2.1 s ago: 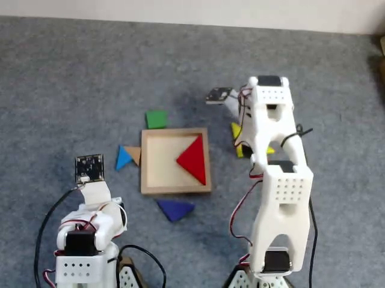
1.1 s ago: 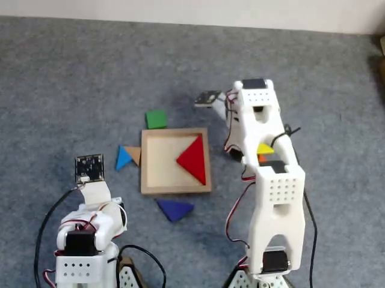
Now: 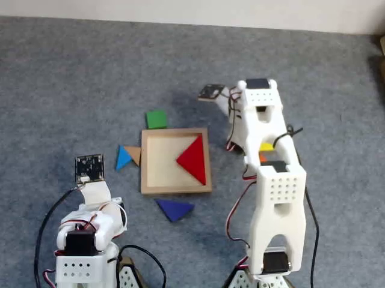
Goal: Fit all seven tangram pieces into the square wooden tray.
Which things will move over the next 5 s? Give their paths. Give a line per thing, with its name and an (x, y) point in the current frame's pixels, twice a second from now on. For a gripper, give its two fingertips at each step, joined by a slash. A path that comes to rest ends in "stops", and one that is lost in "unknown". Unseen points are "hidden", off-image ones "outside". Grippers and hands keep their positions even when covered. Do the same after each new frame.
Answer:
yellow large triangle: (249, 142) (247, 139) (246, 136) (210, 133) (181, 136) (171, 139) (172, 141) (172, 143) (176, 142) stops
right gripper: (244, 150)/(254, 135) (243, 147)/(252, 132) (242, 145)/(249, 129) (206, 142)/(212, 126) (180, 146)/(183, 128) (170, 151)/(172, 132) (170, 150)/(173, 132) (165, 151)/(178, 132) (174, 146)/(189, 130) (185, 123)/(200, 109) (221, 136)/(235, 124)

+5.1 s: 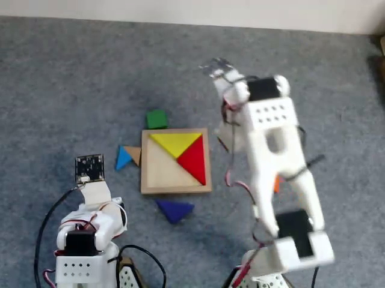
orange parallelogram: (268, 174) (268, 174) (268, 174) (268, 174) (268, 174) (268, 173) (250, 156) (208, 158) (180, 169) (178, 173) (177, 175)
right gripper: (229, 141)/(244, 129) (259, 160)/(276, 154) (267, 165)/(285, 163) (260, 169)/(279, 166) (258, 175)/(276, 171) (260, 175)/(275, 170) (245, 161)/(258, 153) (207, 165)/(214, 153) (182, 176)/(185, 163) (180, 180)/(183, 167) (181, 185)/(184, 167)

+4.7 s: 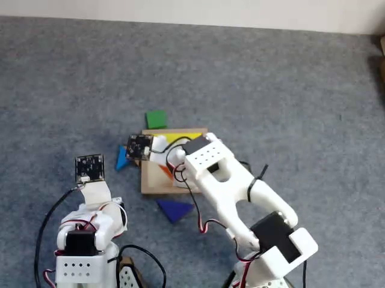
orange parallelogram: (177, 174) (177, 176) (177, 176) (180, 180) (184, 179) stops
right gripper: (179, 182)/(182, 169) (179, 183)/(184, 165) (171, 167)/(180, 154) (179, 183)/(185, 173) (188, 184)/(194, 175) (209, 177)/(214, 170) (229, 189)/(235, 184) (250, 200)/(256, 197) (262, 206)/(268, 204) (263, 202)/(269, 201) (263, 201)/(269, 200)

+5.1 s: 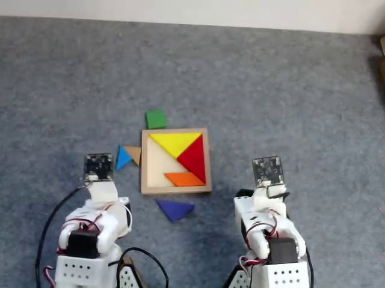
light blue small triangle: (123, 158) (123, 158) (123, 158) (122, 158) (122, 157) (111, 151) (111, 151) (109, 149) (107, 147) (121, 147) (149, 151)
left gripper: (111, 202)/(105, 202) (105, 186)/(99, 185) (109, 172)/(100, 170) (120, 164)/(107, 159) (128, 159)/(111, 151) (118, 148)/(100, 142) (122, 146)/(99, 143) (120, 146)/(99, 142) (117, 147)/(100, 141) (132, 148)/(117, 141) (161, 156)/(147, 146)

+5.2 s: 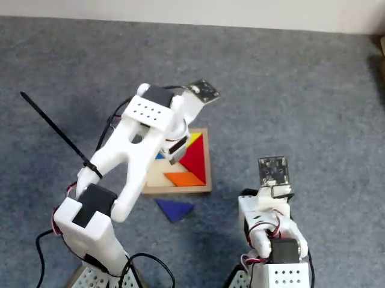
light blue small triangle: (158, 154) (173, 181) (180, 193) (181, 197) (177, 197) (174, 197) hidden hidden hidden hidden (172, 200)
dark blue medium triangle: (174, 209) (174, 209) (174, 210) (174, 210) (173, 211) (172, 212) (172, 212) (169, 213) stops
left gripper: (170, 161)/(156, 148) (182, 189)/(170, 176) (190, 196)/(177, 184) (191, 200)/(178, 188) (186, 200)/(174, 188) (182, 195)/(168, 185) (184, 214)/(165, 197) (181, 218)/(163, 199) (181, 216)/(162, 198) (182, 207)/(163, 191) (180, 205)/(163, 191)

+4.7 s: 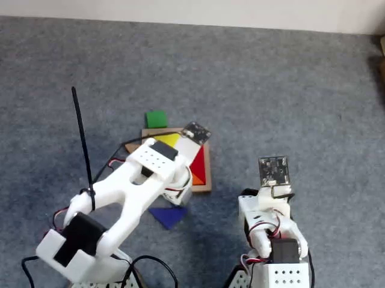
light blue small triangle: hidden (172, 200) (172, 207) (169, 211) (168, 210) hidden hidden hidden hidden hidden hidden
dark blue medium triangle: (168, 215) (168, 216) (167, 221) (164, 225) (163, 227) stops
left gripper: (181, 204)/(162, 189) (180, 206)/(164, 192) (181, 212)/(165, 198) (181, 214)/(165, 200) (180, 209)/(164, 196) (174, 215)/(159, 201) (170, 222)/(156, 208) (170, 224)/(157, 209) (172, 221)/(160, 208) (174, 211)/(163, 199) (175, 196)/(164, 184)

